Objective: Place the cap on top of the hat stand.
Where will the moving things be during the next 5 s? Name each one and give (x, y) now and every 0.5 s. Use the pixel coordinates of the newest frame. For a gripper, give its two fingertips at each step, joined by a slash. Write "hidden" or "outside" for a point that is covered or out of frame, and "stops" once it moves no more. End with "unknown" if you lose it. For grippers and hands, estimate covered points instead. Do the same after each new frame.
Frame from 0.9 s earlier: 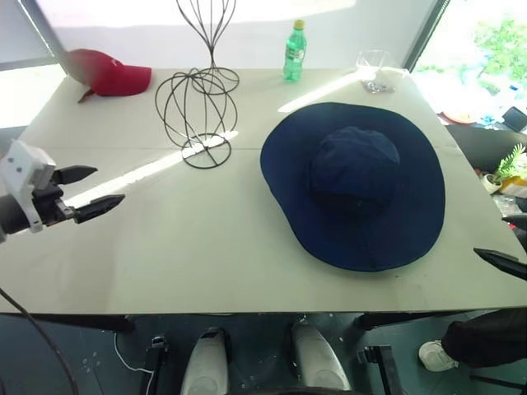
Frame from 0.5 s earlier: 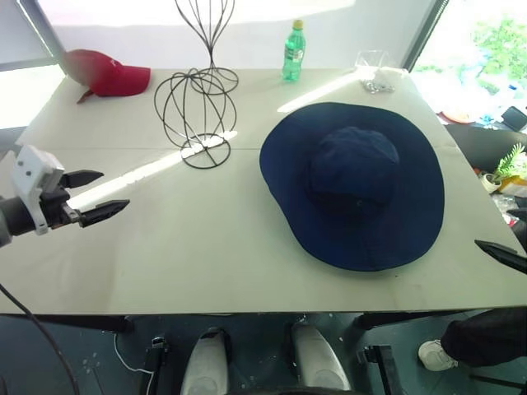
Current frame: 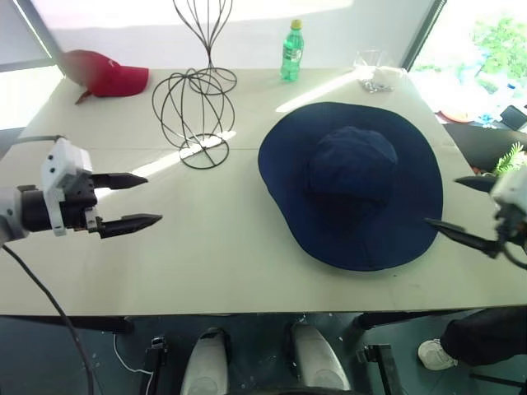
navy wide-brimmed hat: (353, 184) (353, 184) (353, 184) (359, 175) (361, 165) (359, 161) (355, 144) (286, 81) (218, 50) (151, 48) (152, 82)
left gripper: (148, 180)/(163, 216) (186, 179)/(193, 218) (190, 178)/(196, 217) (191, 176)/(197, 215) (196, 173)/(202, 211) (200, 173)/(206, 211) (187, 156)/(199, 193) (144, 141)/(168, 173) (97, 136)/(131, 164) (44, 136)/(86, 160) (27, 140)/(71, 161)
right gripper: (453, 180)/(424, 219) (340, 196)/(317, 230) (316, 210)/(295, 237) (332, 203)/(314, 230) (349, 186)/(334, 215) (347, 192)/(339, 208) (350, 172)/(346, 178) (310, 87)/(307, 94) (248, 48)/(245, 54) (191, 50)/(189, 56) (187, 86)/(186, 92)

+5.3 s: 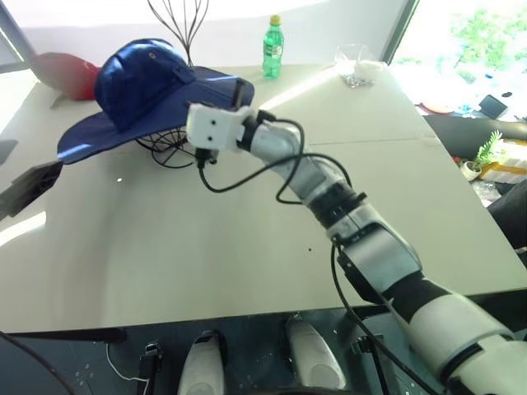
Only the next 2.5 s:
navy wide-brimmed hat: (153, 100) (154, 103) (154, 112) (157, 114) (162, 113) (174, 113)
left gripper: (18, 142)/(63, 162) (15, 135)/(59, 156) (18, 134)/(61, 157) (33, 135)/(74, 157) (40, 140)/(79, 160) (22, 151)/(61, 172)
right gripper: (184, 105)/(184, 111) (201, 129)/(202, 135) (204, 148)/(205, 153) (213, 144)/(215, 164) (252, 134)/(254, 169) (347, 132)/(343, 164)

